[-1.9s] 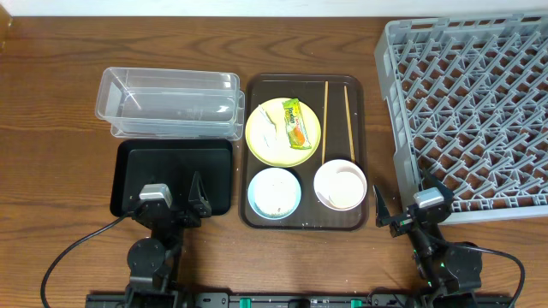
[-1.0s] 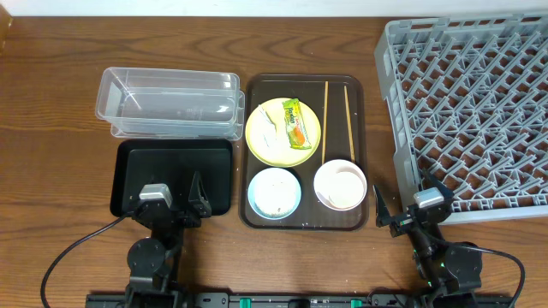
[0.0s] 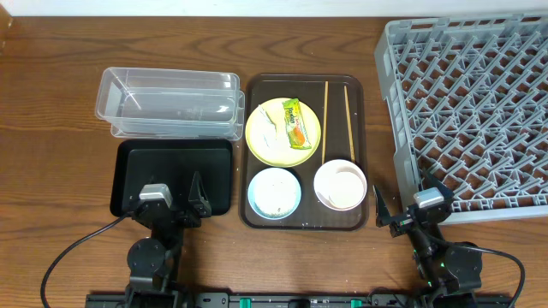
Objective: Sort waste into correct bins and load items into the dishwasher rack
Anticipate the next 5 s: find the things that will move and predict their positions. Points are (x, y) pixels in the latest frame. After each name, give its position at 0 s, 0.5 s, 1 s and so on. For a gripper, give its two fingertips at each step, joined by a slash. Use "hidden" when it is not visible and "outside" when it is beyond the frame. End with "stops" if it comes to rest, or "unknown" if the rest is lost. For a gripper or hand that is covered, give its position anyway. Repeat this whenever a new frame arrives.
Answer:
white cup: (345, 188) (345, 188) (345, 188) (345, 188) (345, 188) (339, 184) (315, 158) (307, 144) (353, 134) (451, 150) (445, 160)
robot's left gripper: (155, 169)/(200, 170) (168, 161)/(213, 172) (173, 140)/(220, 147) (243, 137)/(274, 141) (328, 168)/(350, 178) (340, 178)/(341, 178) (300, 129)/(301, 129) (296, 141)/(296, 142) (297, 139)/(295, 147) (296, 136)/(297, 145) (295, 135)/(298, 144)
robot's right gripper: (376, 186)/(421, 170) (374, 184)/(418, 167) (383, 160)/(430, 146) (373, 144)/(416, 145) (388, 148)/(430, 159) (389, 149)/(430, 161) (359, 141)/(393, 127) (310, 168)/(318, 130) (306, 164)/(311, 140) (441, 161)/(467, 171) (439, 156)/(462, 169)

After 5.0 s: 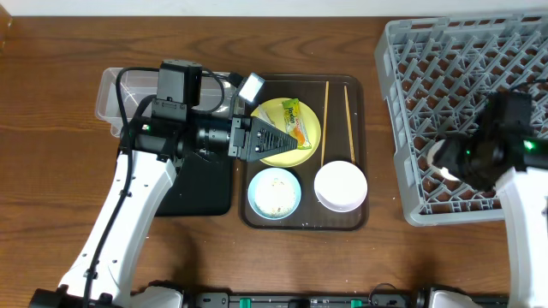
white cup: (445, 160) (437, 167) stops
light blue bowl: (274, 193) (274, 193) (274, 193) (273, 194) (265, 192) (226, 168) (211, 164) (208, 163) (207, 165) (208, 165) (211, 168)
rice: (275, 195) (275, 195) (275, 195) (273, 196) (266, 194) (221, 176) (198, 184) stops
robot's left gripper: (295, 135)/(298, 144) (294, 141)/(304, 147) (287, 162)/(313, 166) (302, 187)/(311, 187) (300, 187)/(301, 187) (245, 138)/(246, 138) (207, 151)/(207, 151) (203, 149)/(203, 149) (201, 149)/(201, 149) (202, 149)/(202, 149) (205, 152)/(206, 152)
robot's right gripper: (439, 156)/(462, 169) (416, 148)/(453, 171) (403, 128)/(437, 138) stops

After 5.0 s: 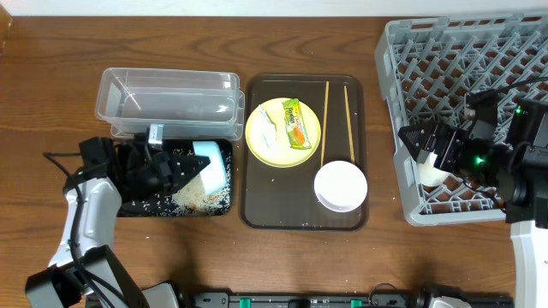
light blue bowl: (211, 168) (216, 173) (248, 185) hidden (272, 193) stops
crumpled white napkin: (267, 127) (267, 127) (267, 127) (267, 127) hidden hidden hidden hidden (197, 115) (197, 115) hidden
green snack wrapper: (296, 124) (296, 124) (296, 124) (296, 124) (296, 124) (296, 124) (296, 124) (296, 124) (296, 124) (300, 127) (255, 99)
robot's left gripper: (205, 152)/(206, 152) (213, 156)/(213, 156) (269, 173)/(269, 173) (287, 191)/(305, 196) (278, 128)/(305, 133) (269, 131)/(285, 133) (264, 112)/(265, 112) (212, 93)/(237, 89) (281, 99)/(306, 103) (300, 123)/(302, 123) (253, 86)/(254, 86)

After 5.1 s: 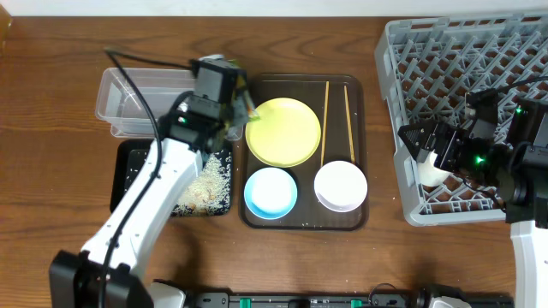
green snack wrapper: (243, 92) (208, 114) (210, 108) stops
robot's left gripper: (235, 88)/(236, 88) (193, 99)/(219, 87) (193, 105)/(236, 112) (173, 123)/(223, 135) (139, 132)/(192, 136) (140, 170)/(189, 171) (156, 170)/(199, 171) stops
robot's right gripper: (401, 130)/(435, 141) (403, 128)/(438, 138) (413, 123)/(453, 135) (414, 124)/(453, 136) (414, 124)/(454, 136) (414, 124)/(454, 136) (414, 124)/(454, 136) (414, 124)/(454, 136) (415, 122)/(453, 135) (350, 160)/(378, 159) (355, 189)/(369, 191)

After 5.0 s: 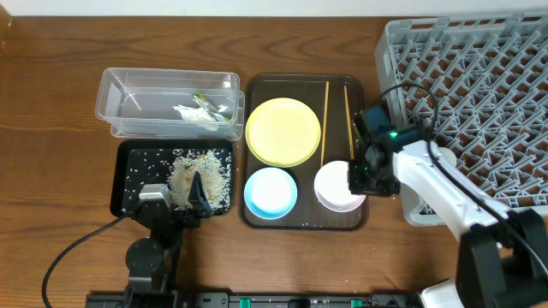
wooden chopstick: (325, 123) (325, 123) (325, 123) (325, 123) (328, 123) (353, 114) (403, 86) hidden hidden hidden hidden
wooden chopstick: (349, 126) (349, 126) (349, 126) (349, 126) (349, 126) (349, 126) (349, 126) (349, 126) (349, 126) (346, 129) (398, 76)
robot's right gripper: (355, 189)/(369, 191) (346, 194)/(366, 195) (342, 158)/(367, 154) (324, 109)/(343, 108) (327, 119)/(337, 119) (343, 111)/(343, 111) (422, 77)/(422, 77) (391, 94)/(411, 92) (337, 126)/(353, 124) (347, 133)/(347, 133) (400, 80)/(400, 80)

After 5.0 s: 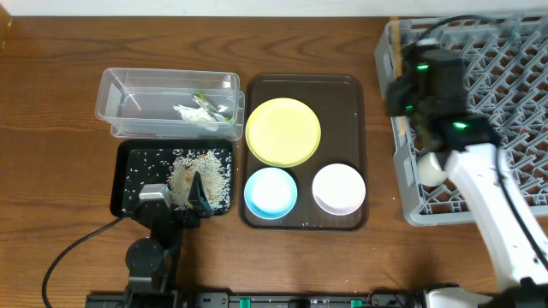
pale pink bowl: (338, 189) (338, 189) (338, 189) (338, 189) (351, 173) (410, 102) (471, 85) (448, 98) (427, 113) (423, 118) (423, 118)
robot's right gripper: (400, 80)/(400, 80) (411, 81)/(421, 80) (367, 123)/(390, 120) (357, 191)/(375, 192) (366, 191)/(366, 191) (451, 104)/(451, 104) (490, 100)/(490, 100) (451, 107)/(451, 107) (386, 118)/(409, 115) (290, 189)/(309, 183) (293, 195)/(306, 192)

